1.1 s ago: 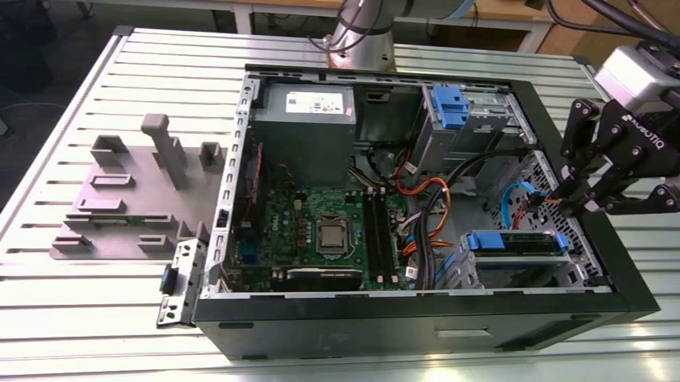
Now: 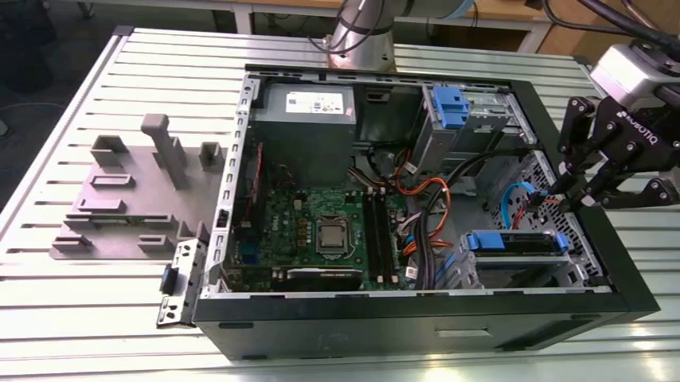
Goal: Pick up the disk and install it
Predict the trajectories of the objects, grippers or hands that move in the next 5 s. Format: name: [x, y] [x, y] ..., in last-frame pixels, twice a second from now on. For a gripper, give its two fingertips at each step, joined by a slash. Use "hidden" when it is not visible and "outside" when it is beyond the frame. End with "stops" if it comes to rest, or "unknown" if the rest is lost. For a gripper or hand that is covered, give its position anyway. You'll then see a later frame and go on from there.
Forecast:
gripper: [557, 194]/[569, 209] [557, 193]/[569, 209] [559, 195]/[570, 210] [560, 196]/[571, 211] [560, 198]/[571, 213] [562, 199]/[574, 214] [562, 199]/[574, 214] [562, 199]/[574, 214] [565, 203]/[572, 212] stops

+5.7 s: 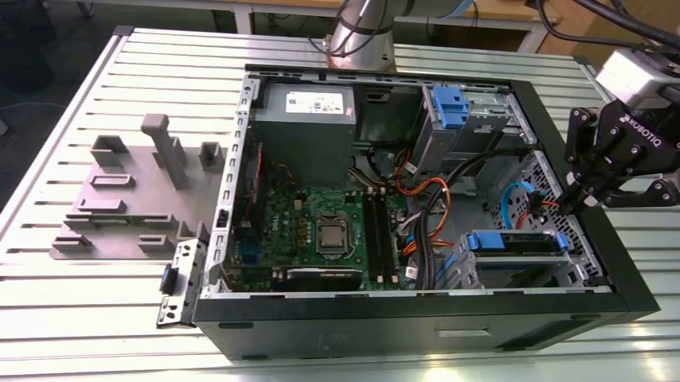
black SATA power connector with orange wires: [563, 208] [556, 208] [550, 208] [546, 208] [546, 210] [545, 210] [544, 211] [543, 212] [542, 213] [540, 215] [538, 217]
gripper: [567, 205]/[571, 211] [562, 205]/[566, 211] [556, 205]/[560, 211] [551, 205]/[556, 211] [551, 207]/[556, 212] [550, 205]/[554, 211] [549, 207]/[553, 213] [549, 208]/[553, 214] [547, 208]/[551, 214] [545, 210]/[549, 216] [547, 216]/[551, 222]

